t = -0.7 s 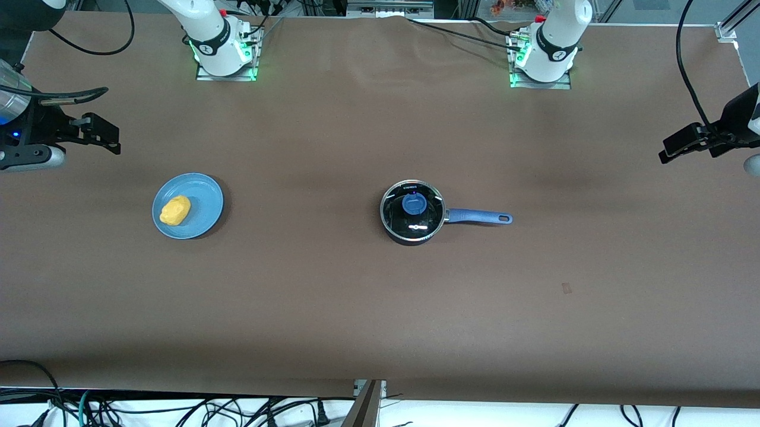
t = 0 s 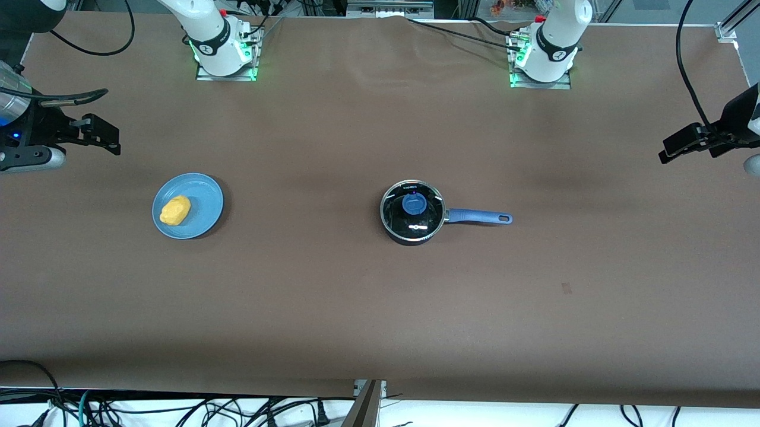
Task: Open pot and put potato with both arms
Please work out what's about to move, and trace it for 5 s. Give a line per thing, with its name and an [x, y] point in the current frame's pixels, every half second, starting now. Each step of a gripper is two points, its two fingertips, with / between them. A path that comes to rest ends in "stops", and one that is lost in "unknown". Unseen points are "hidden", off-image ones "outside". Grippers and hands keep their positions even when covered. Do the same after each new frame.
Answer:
robot's left gripper: [663, 159]/[709, 152] [663, 159]/[709, 153] [661, 160]/[707, 154] [661, 161]/[707, 154] [655, 161]/[701, 155] [574, 185]/[615, 176] [473, 201]/[510, 193] [428, 217]/[462, 207] [403, 216]/[436, 205] stops
robot's right gripper: [66, 155]/[116, 151] [66, 155]/[116, 151] [64, 155]/[114, 151] [63, 155]/[113, 151] [65, 156]/[114, 152] [65, 157]/[115, 154] [69, 160]/[117, 157] [72, 170]/[118, 167] [83, 180]/[125, 179] [96, 196]/[136, 196] [127, 203]/[160, 208]

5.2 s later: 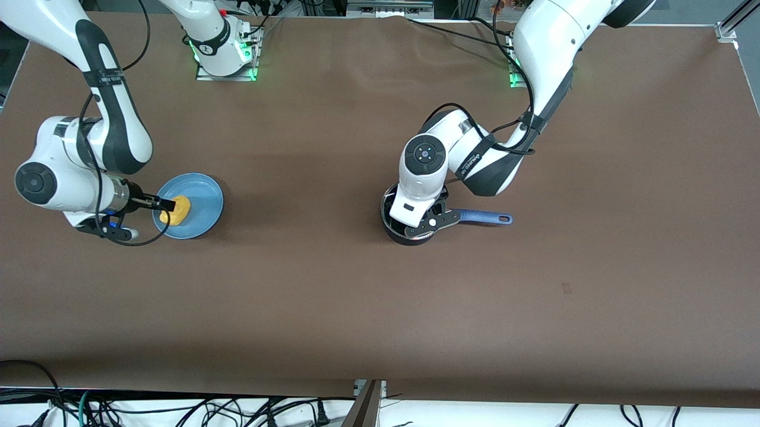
yellow potato: [175, 210] [175, 210] [174, 210] [181, 211] [226, 215] [303, 213] [379, 211] [412, 214] [425, 219] [410, 219] [410, 220]
glass lid with blue knob: [413, 209] [439, 211] [491, 217] [567, 226] [570, 223] [571, 221] stops
robot's left gripper: [406, 213]/[427, 206] [418, 208]/[435, 203] [489, 219]/[510, 212] [574, 235]/[598, 231] [565, 221]/[587, 219] [570, 215]/[597, 214] [604, 227]/[643, 223] [660, 211]/[704, 207] [668, 181]/[712, 177] [673, 172]/[717, 168] [650, 159]/[695, 157]
robot's right gripper: [139, 198]/[170, 205] [148, 203]/[178, 210] [154, 209]/[183, 217] [162, 213]/[180, 218] [218, 223]/[239, 223] [325, 204]/[346, 206] [387, 209]/[407, 212] [395, 208]/[416, 212] [360, 214]/[393, 217] [241, 226]/[283, 222] [117, 184]/[163, 179]

